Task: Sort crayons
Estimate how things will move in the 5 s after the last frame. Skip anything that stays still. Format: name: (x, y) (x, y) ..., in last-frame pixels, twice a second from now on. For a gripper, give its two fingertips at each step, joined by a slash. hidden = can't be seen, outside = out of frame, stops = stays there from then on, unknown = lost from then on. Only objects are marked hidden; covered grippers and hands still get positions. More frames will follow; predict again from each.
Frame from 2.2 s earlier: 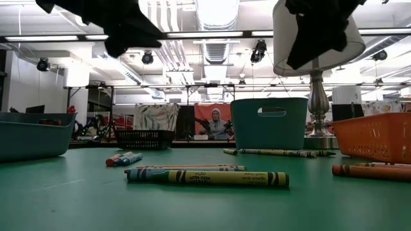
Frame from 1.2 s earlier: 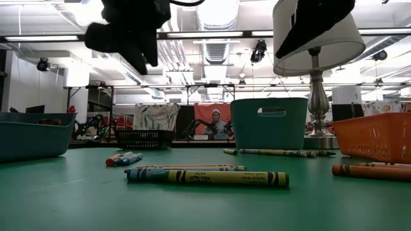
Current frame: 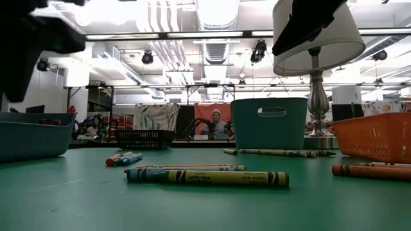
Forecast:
blue crayon: hidden hidden hidden hidden hidden hidden hidden (28, 140) (102, 73) (137, 62) (140, 89)
robot's left gripper: (12, 100)/outside outside outside outside outside outside outside (6, 139)/(6, 139) (106, 57)/(106, 57) (140, 64)/(140, 64) (137, 105)/(137, 105)
robot's right gripper: (274, 52)/(274, 54) (270, 47)/(271, 51) (269, 47)/(270, 50) (269, 46)/(270, 50) (269, 46)/(270, 50) (269, 46)/(270, 50) (269, 47)/(270, 50) (269, 47)/(270, 50) (269, 47)/(270, 50) (267, 45)/(268, 49) (266, 44)/(266, 48)

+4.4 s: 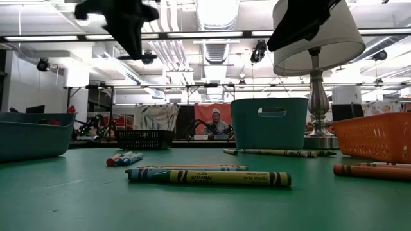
blue crayon: (137, 57) (140, 84) (143, 110) (145, 126) hidden hidden hidden hidden hidden hidden hidden
robot's left gripper: (137, 59)/(137, 59) (139, 97)/(139, 97) (141, 123)/(141, 123) (145, 131)/(145, 131) (151, 134)/(150, 134) (155, 127)/(154, 127) (173, 78)/(173, 77) (182, 21)/(181, 19) (162, 2)/outside outside outside
robot's right gripper: (269, 47)/(269, 50) (266, 44)/(267, 48) (264, 42)/(265, 46) (265, 45)/(266, 49) (265, 46)/(266, 49) (264, 45)/(265, 49) (263, 43)/(265, 48) (267, 39)/(268, 48) (276, 65)/(276, 73) (332, 90)/(325, 95) (385, 129)/(365, 128)

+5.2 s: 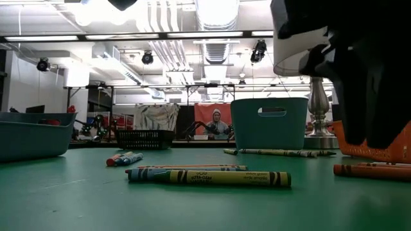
orange crayon: (376, 172) (376, 172) (376, 172) (376, 172) (340, 134) (275, 68) (217, 15) hidden hidden hidden (125, 11)
orange crayon: (387, 167) (387, 167) (387, 167) (384, 165) (379, 162) stops
robot's right gripper: (376, 146)/(358, 144) (364, 176)/(350, 169) (355, 180)/(344, 175) (348, 179)/(345, 177) (308, 136)/(307, 136) (243, 50)/(243, 50) outside outside outside outside outside

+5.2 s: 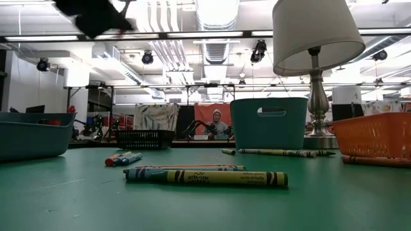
orange crayon: (125, 11) (63, 48) (10, 74) (13, 96) hidden hidden hidden hidden hidden hidden hidden
robot's left gripper: (131, 29)/(130, 28) outside outside outside outside outside (8, 114)/(0, 115) (103, 51)/(99, 51) (135, 19)/(131, 18) (139, 21)/(135, 21) (139, 22)/(136, 22)
robot's right gripper: outside outside outside outside outside outside outside (319, 9)/(318, 20) outside outside outside

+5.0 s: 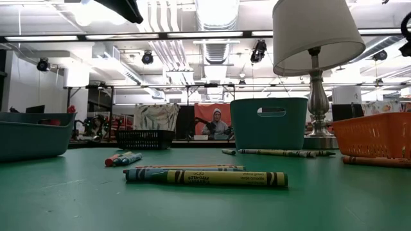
orange plastic basket: (376, 137) (376, 137) (379, 129) (381, 124) (379, 135) stops
robot's left gripper: (139, 22)/(136, 22) (142, 22)/(139, 22) (141, 23)/(137, 23) (140, 23)/(137, 23) (141, 23)/(138, 23) (146, 18)/(143, 18) stops

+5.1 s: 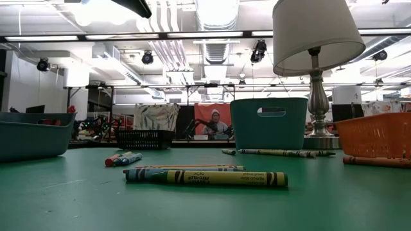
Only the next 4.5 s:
robot's left gripper: (147, 16)/(145, 15) (147, 16)/(145, 16) (147, 16)/(145, 16) (147, 16)/(145, 16) (147, 16)/(145, 16) (148, 15)/(145, 15) (145, 3)/(142, 1) outside stops

